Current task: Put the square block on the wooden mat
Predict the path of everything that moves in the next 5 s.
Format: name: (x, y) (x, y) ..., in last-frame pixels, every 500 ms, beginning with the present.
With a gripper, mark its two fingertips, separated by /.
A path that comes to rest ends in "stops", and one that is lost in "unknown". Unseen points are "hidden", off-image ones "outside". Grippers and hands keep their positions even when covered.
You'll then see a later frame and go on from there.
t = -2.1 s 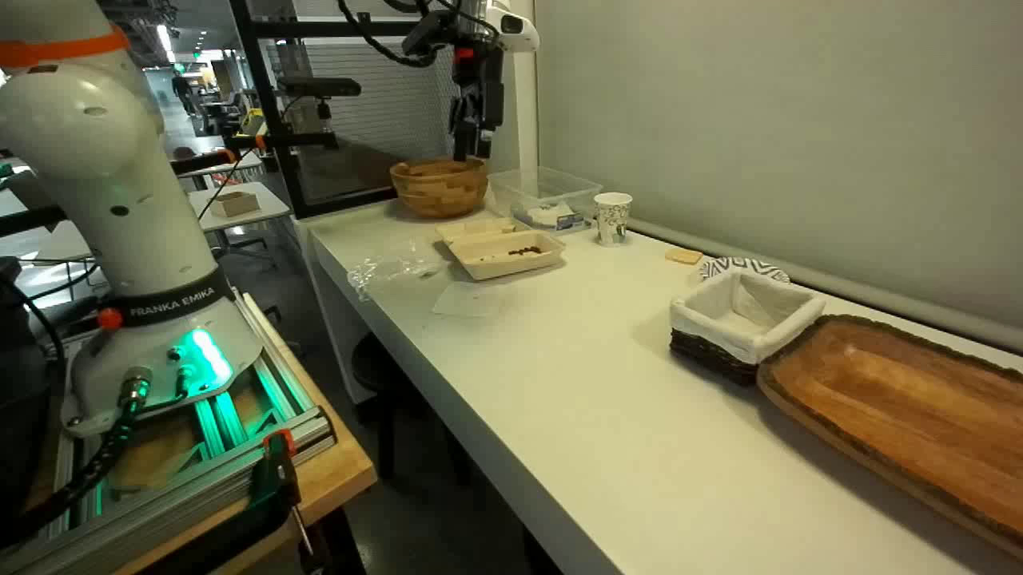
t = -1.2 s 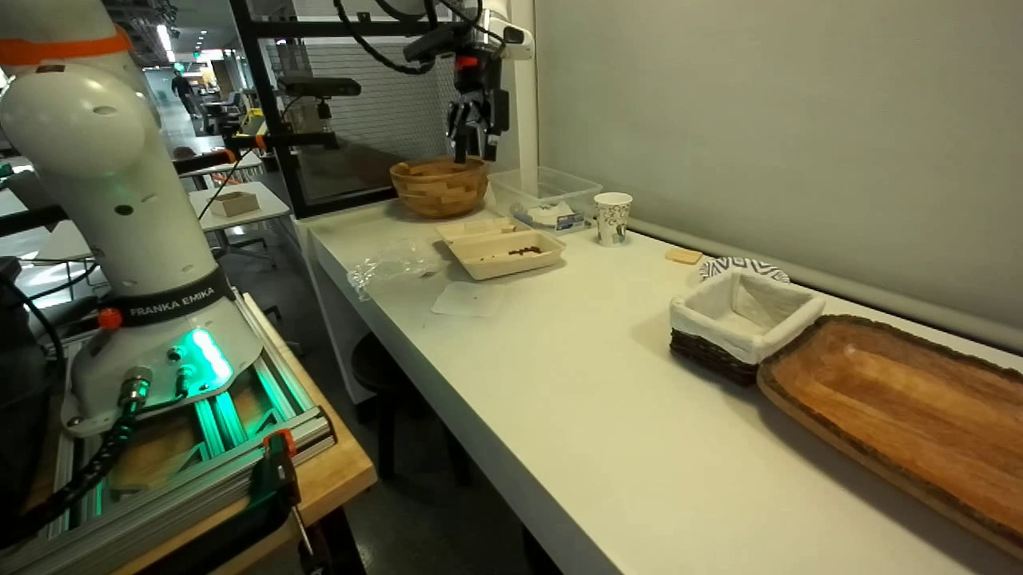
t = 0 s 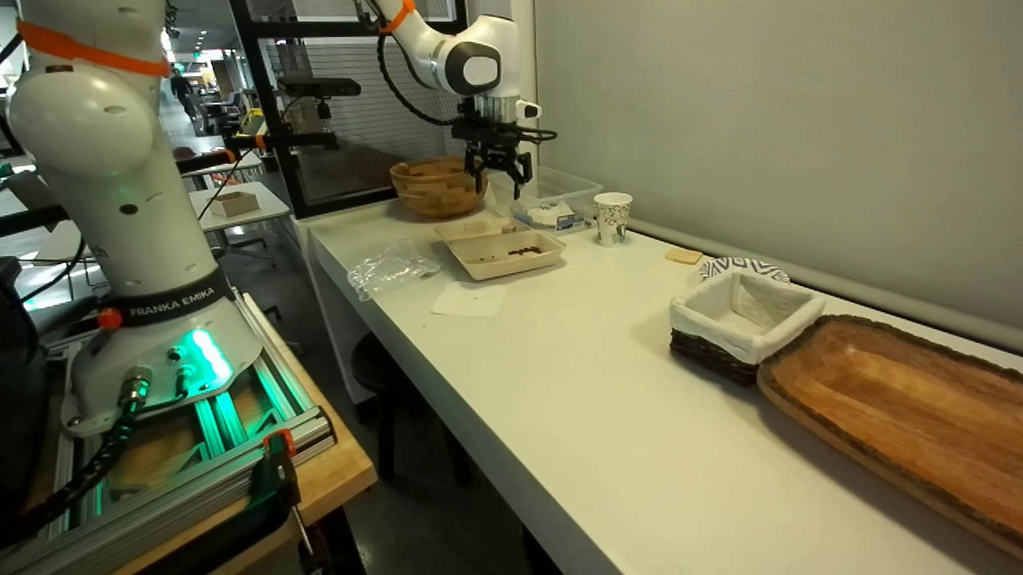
small square wooden block: (508, 230) (508, 230) (508, 230) (508, 230) (508, 230) (508, 230) (508, 230) (508, 230) (508, 230) (507, 222) (504, 198)
gripper: (515, 197)/(480, 191) (522, 193)/(487, 189) (524, 200)/(491, 199) (523, 212)/(490, 209) (523, 212)/(493, 209) (516, 213)/(485, 208) (516, 219)/(486, 214) (523, 228)/(492, 224) (522, 231)/(496, 228) (513, 230)/(501, 229) (492, 206)/(481, 204)

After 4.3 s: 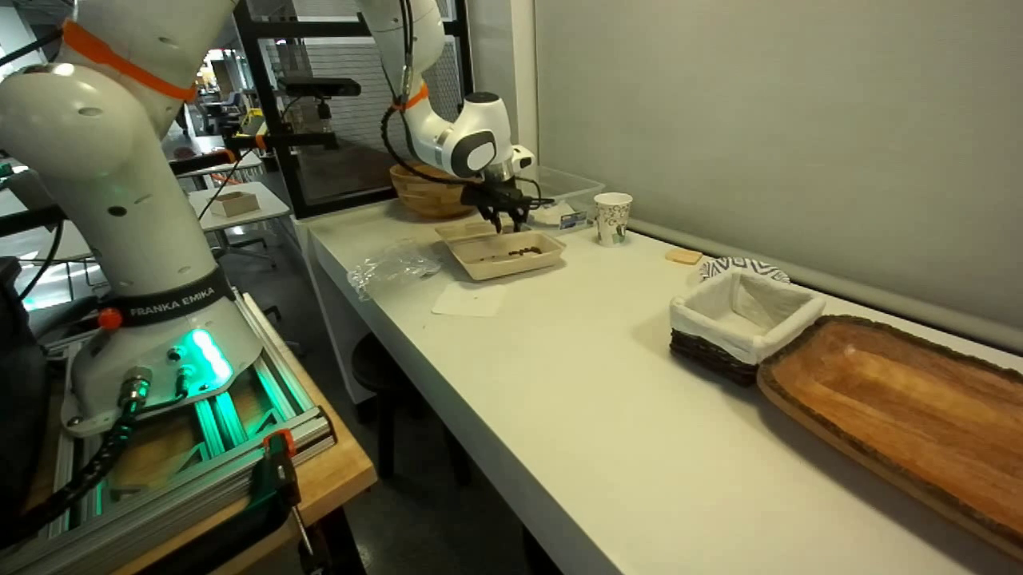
small square wooden block: (508, 230) (505, 206) (501, 182) (511, 165) (548, 160) (586, 155) (618, 168) (645, 175) (675, 191) (685, 211) (682, 226)
gripper: (518, 231)/(500, 230) (498, 216)/(487, 215) (494, 184)/(484, 183) (517, 159)/(506, 159) (528, 156)/(517, 157) (594, 150)/(582, 150) (621, 167)/(610, 164) (656, 172)/(644, 169) (688, 188)/(676, 184) (693, 208)/(681, 204) (692, 226)/(680, 222)

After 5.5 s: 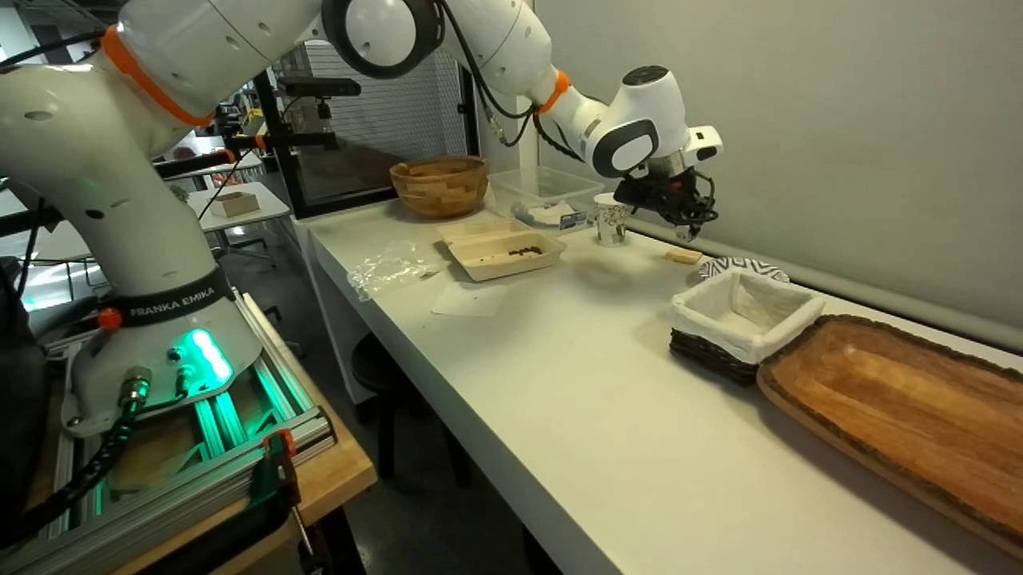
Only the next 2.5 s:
gripper: (694, 232)/(681, 228) (692, 237)/(679, 234) (688, 243)/(675, 240) (692, 247)/(675, 243) (703, 220)/(666, 216) (682, 186)/(649, 183)

